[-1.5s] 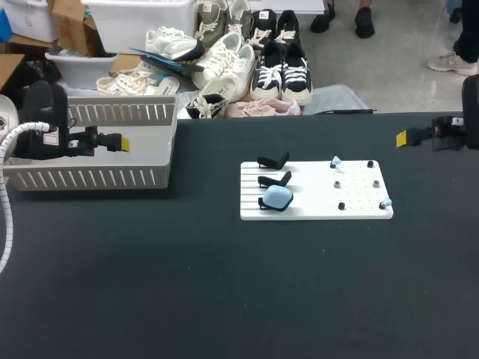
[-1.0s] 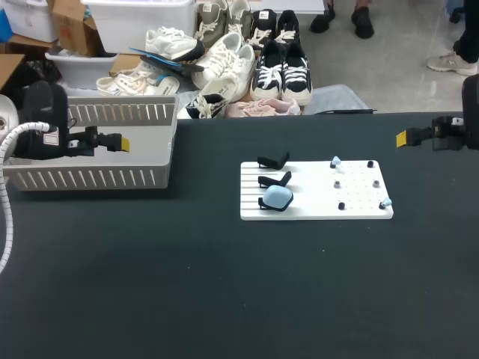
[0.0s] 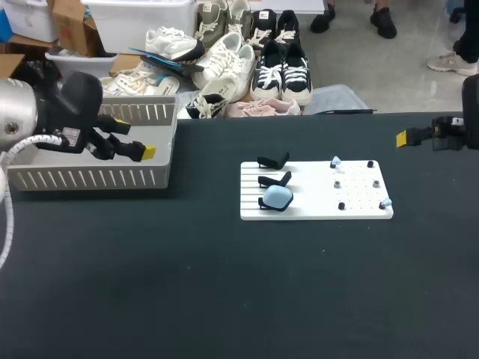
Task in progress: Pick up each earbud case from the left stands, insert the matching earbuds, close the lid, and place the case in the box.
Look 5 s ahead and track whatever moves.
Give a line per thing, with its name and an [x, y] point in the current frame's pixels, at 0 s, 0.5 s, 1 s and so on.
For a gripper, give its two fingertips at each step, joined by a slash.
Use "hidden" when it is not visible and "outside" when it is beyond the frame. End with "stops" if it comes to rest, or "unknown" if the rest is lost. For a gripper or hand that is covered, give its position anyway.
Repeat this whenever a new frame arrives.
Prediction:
robot's left gripper: [126, 130]/[151, 151] [174, 134]/[181, 170] [217, 149]/[216, 186] [244, 163]/[245, 198] [260, 174]/[263, 208] [268, 180]/[270, 214] [269, 183]/[274, 214] [271, 187]/[275, 209] [273, 192]/[275, 206] stops

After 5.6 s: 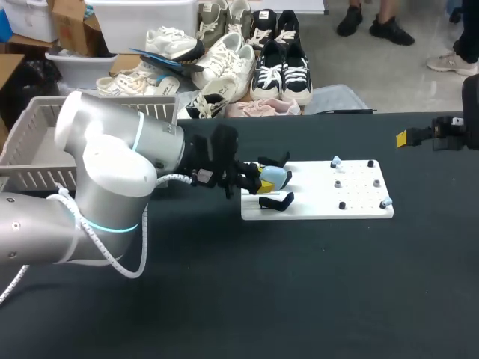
light blue earbud case: [273, 177] [289, 164] [305, 155] [316, 150] [319, 152] stops
robot's left gripper: [269, 179]/[271, 188] [286, 165]/[288, 174] [305, 155]/[307, 165] [312, 150]/[315, 159] [314, 153]/[316, 163] [315, 160]/[316, 170] [309, 149]/[311, 159] [314, 154]/[317, 164] [316, 157]/[318, 167] stops
robot's right gripper: [399, 142]/[433, 144] [376, 152]/[409, 150] [340, 158]/[371, 153] [328, 161]/[356, 156] [329, 158]/[357, 153] [334, 146]/[362, 141] [364, 152]/[394, 148] [377, 155]/[408, 151] [380, 158]/[413, 154] [383, 164]/[415, 159] [388, 189]/[417, 172]

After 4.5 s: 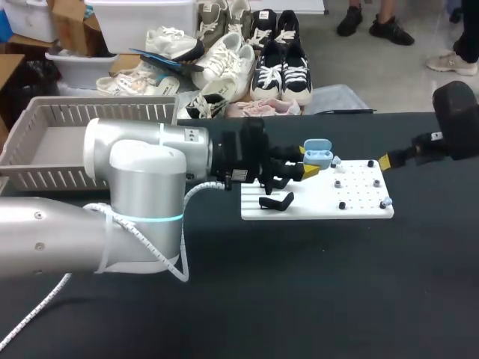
robot's right gripper: [383, 165]/[416, 159] [388, 190]/[417, 173] [391, 197]/[422, 176] [380, 210]/[412, 189] [380, 214]/[404, 199] [384, 208]/[399, 198] [383, 208]/[398, 200] [384, 208]/[398, 202] [385, 205]/[396, 199] [384, 205]/[394, 200] [386, 204]/[392, 201]

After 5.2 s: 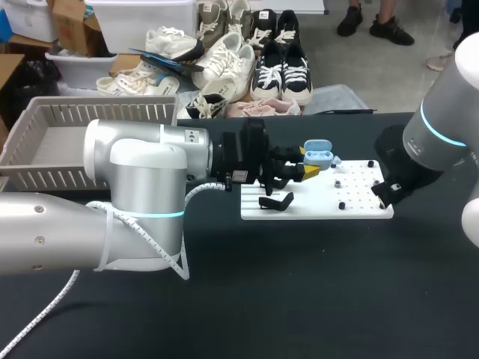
light blue earbud: hidden hidden hidden hidden [408, 188] [404, 177] [381, 160] [355, 149] [329, 138] [327, 145] [325, 150]
robot's right gripper: [386, 202]/[392, 200] [389, 195]/[395, 192] [394, 192]/[400, 189] [394, 192]/[400, 189] [404, 189]/[411, 189] [407, 182]/[416, 185] [372, 148]/[379, 152] [339, 134]/[347, 137] [328, 136]/[335, 138] [324, 145]/[332, 148] [323, 150]/[331, 152]

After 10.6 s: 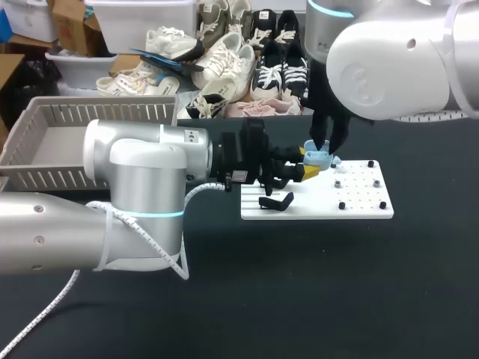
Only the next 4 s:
robot's right gripper: [324, 149]/[332, 152] [322, 152]/[329, 155] [317, 143]/[337, 152] [350, 149]/[374, 155] [367, 152]/[386, 158] [347, 150]/[364, 155] [337, 157]/[353, 162] [332, 159]/[347, 164] [332, 159]/[347, 164]

